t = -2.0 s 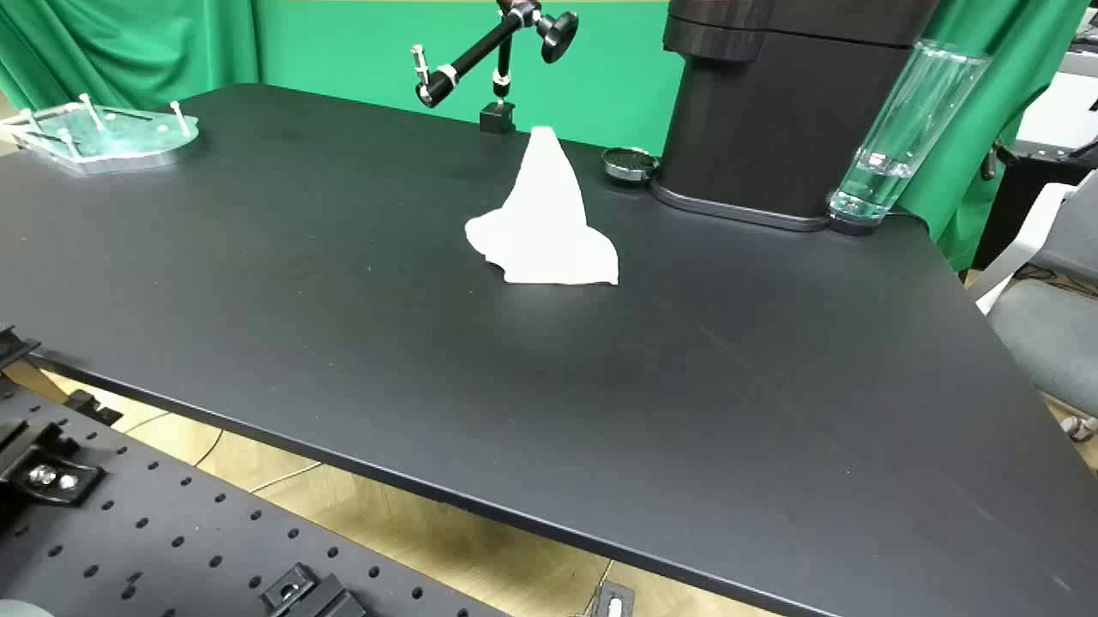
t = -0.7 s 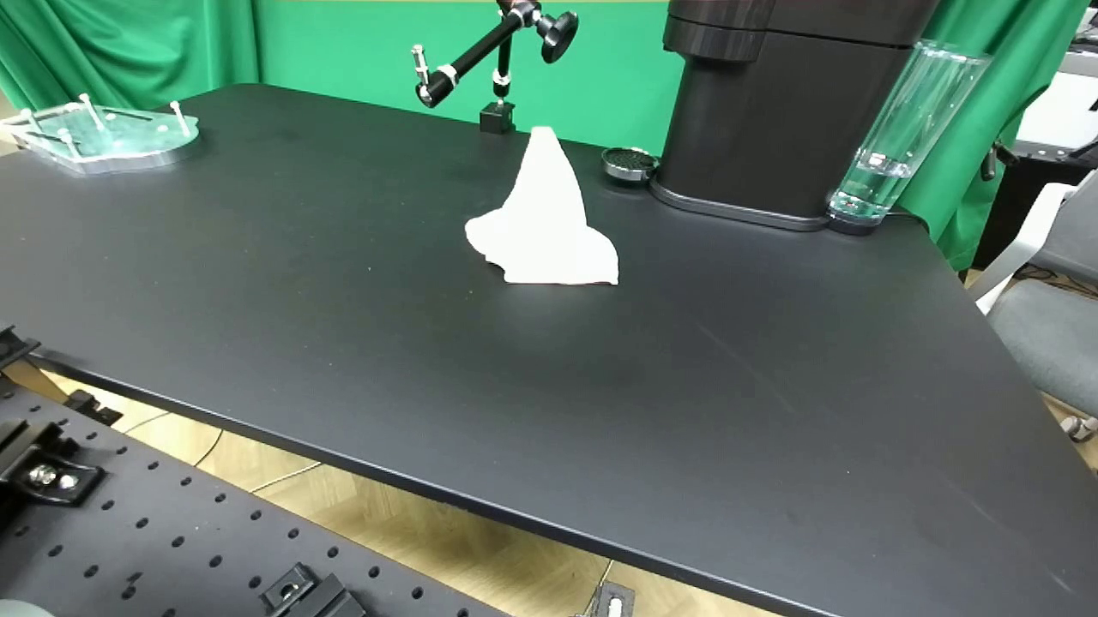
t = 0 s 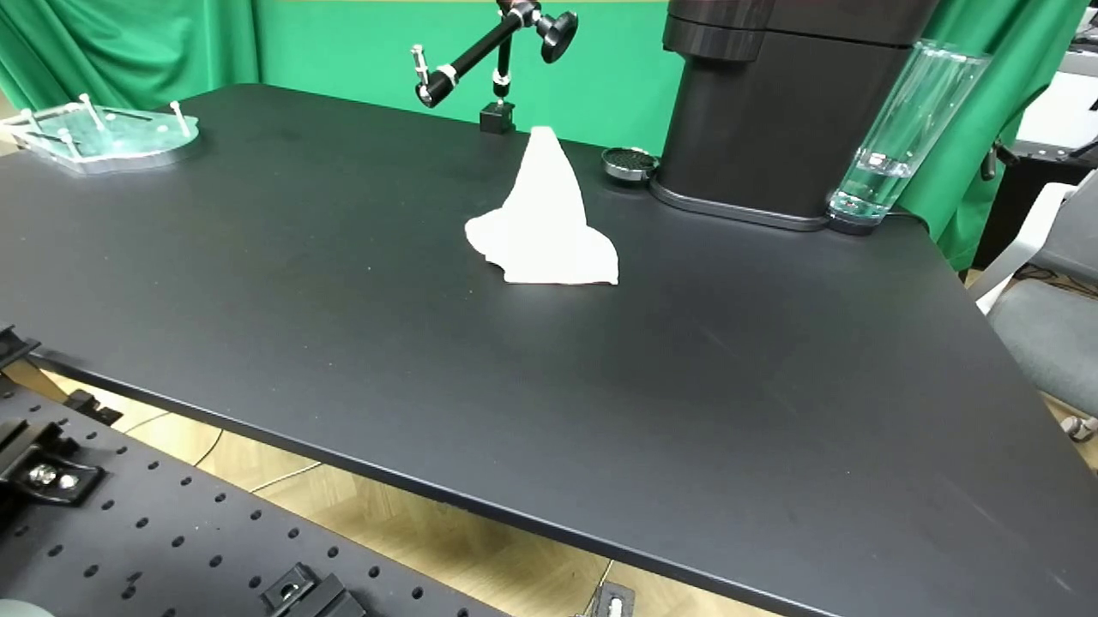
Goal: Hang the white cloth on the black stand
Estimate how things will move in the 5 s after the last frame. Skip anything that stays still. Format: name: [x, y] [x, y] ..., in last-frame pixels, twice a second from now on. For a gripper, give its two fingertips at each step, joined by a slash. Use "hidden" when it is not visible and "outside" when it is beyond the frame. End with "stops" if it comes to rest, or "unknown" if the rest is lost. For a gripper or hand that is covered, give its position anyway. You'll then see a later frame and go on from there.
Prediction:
white cloth: [544, 221] [544, 221] [544, 221] [544, 221] [544, 221] [544, 221] [544, 221] [544, 221] [544, 221] [544, 221] [518, 189]
black two-finger gripper: outside outside outside outside outside outside [468, 115]/[581, 103] [470, 161]/[565, 143] [493, 167]/[573, 154] [519, 171]/[556, 171] [507, 113]/[515, 117]

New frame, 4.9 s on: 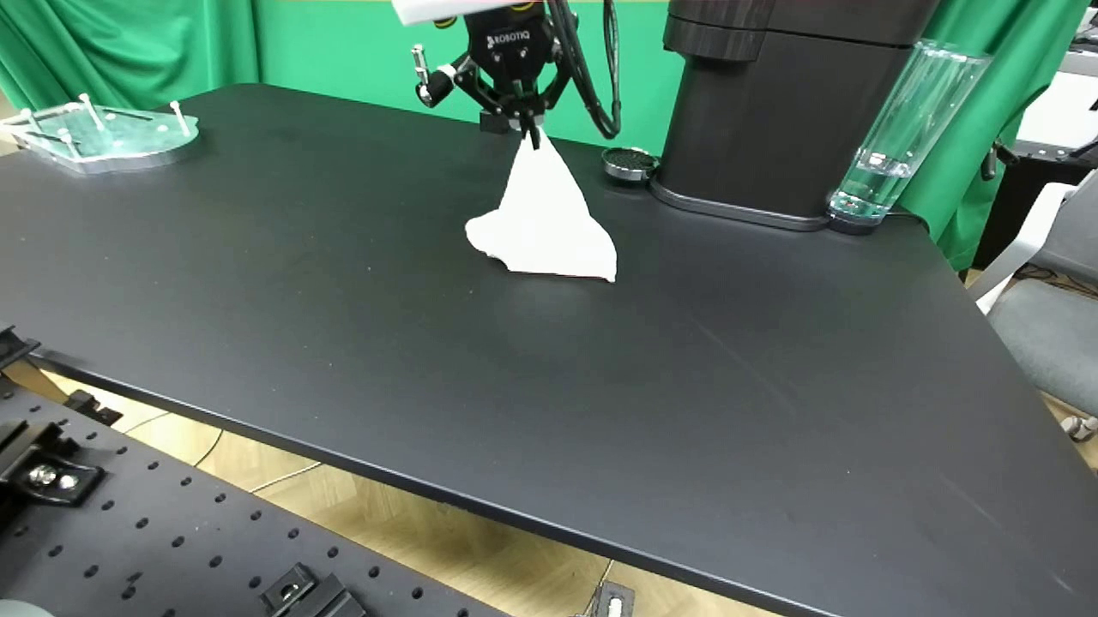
white cloth: [542, 216] [452, 116] [440, 56] [416, 29] [403, 30] [410, 39] [416, 47] [417, 58] [425, 75] stops
black two-finger gripper: [528, 144]/[537, 147] [448, 28]/[455, 32] outside outside outside outside outside outside [479, 26]/[486, 27] [475, 50]/[482, 52] outside

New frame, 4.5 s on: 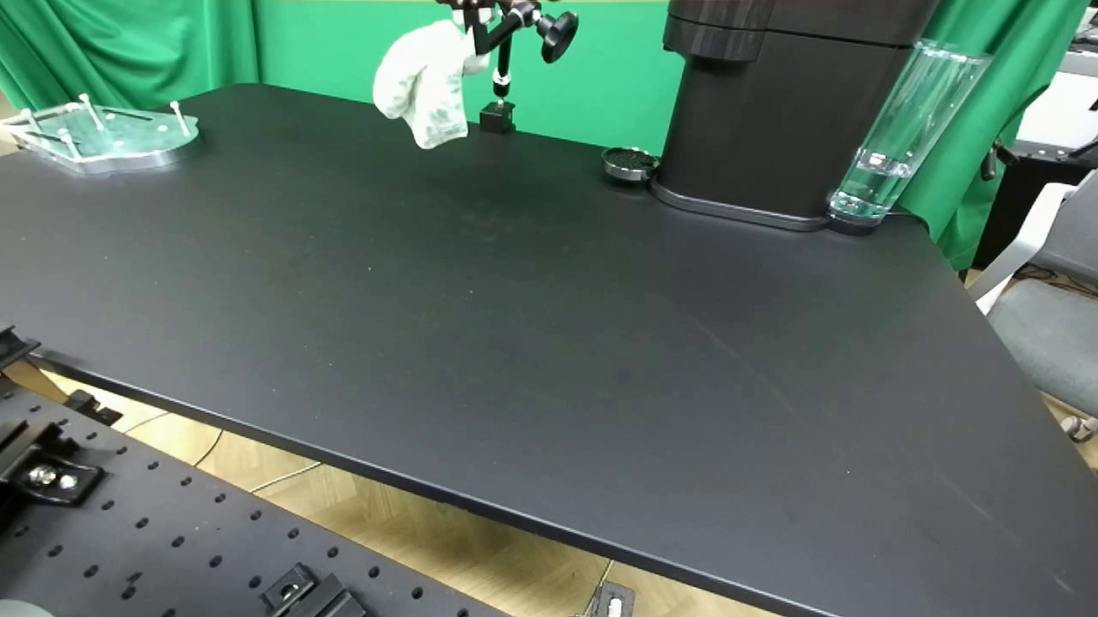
white cloth: [427, 81] [426, 82] [425, 83] [422, 82] [413, 65] [431, 79] [438, 61] [444, 54] [455, 61] stops
black two-finger gripper: [475, 51]/[482, 53] outside outside outside outside outside outside [507, 58]/[515, 60] [497, 67]/[525, 72] [480, 52]/[543, 61] [467, 34]/[556, 45]

